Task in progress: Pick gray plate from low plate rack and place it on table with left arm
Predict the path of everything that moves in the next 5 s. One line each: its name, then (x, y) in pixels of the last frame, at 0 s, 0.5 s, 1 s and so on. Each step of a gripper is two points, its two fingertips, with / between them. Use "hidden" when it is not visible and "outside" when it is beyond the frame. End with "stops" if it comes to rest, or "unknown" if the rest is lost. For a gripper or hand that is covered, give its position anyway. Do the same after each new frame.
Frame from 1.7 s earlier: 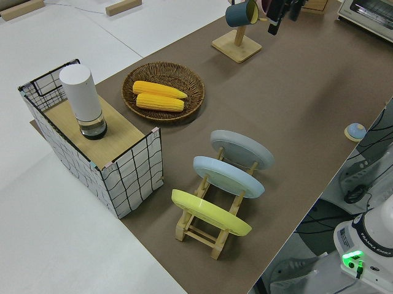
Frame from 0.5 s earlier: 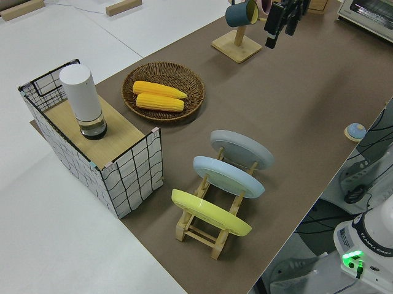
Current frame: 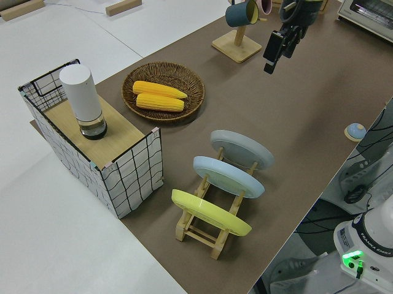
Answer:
black robot gripper: (268, 72)/(287, 56) (254, 88)/(273, 71) (242, 103)/(261, 85) (233, 118)/(252, 100) (228, 129)/(247, 111) (226, 135)/(244, 117) (223, 141)/(242, 123) (223, 145)/(241, 128) (226, 144)/(237, 134) (229, 140)/(233, 136) (230, 136)/(234, 132)

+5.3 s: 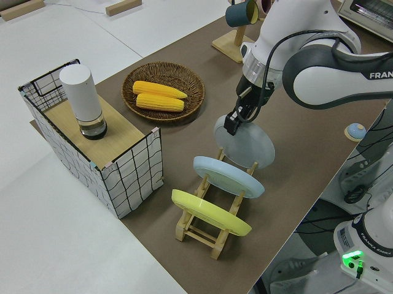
gray plate: (244, 142) (261, 119) (278, 100) (290, 88) hidden hidden hidden hidden hidden (289, 119) (286, 121)
black robot gripper: (231, 134)/(234, 130) (247, 110)/(250, 106) (261, 94)/(264, 90) (269, 88)/(272, 85) (267, 98)/(270, 95) (264, 108)/(267, 105) (266, 113)/(269, 109) (270, 114)/(273, 110) (268, 117)/(275, 108) (266, 120)/(278, 107) (256, 116)/(271, 101)

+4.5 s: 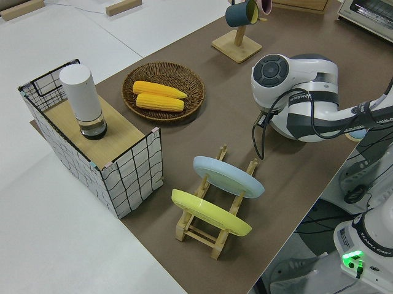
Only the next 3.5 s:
black robot gripper: (266, 120)/(278, 107) (255, 116)/(270, 100) (250, 104)/(267, 87) (252, 78)/(271, 63) (254, 53)/(275, 39) (255, 42)/(276, 28) (254, 40)/(275, 27) (253, 39)/(275, 25)

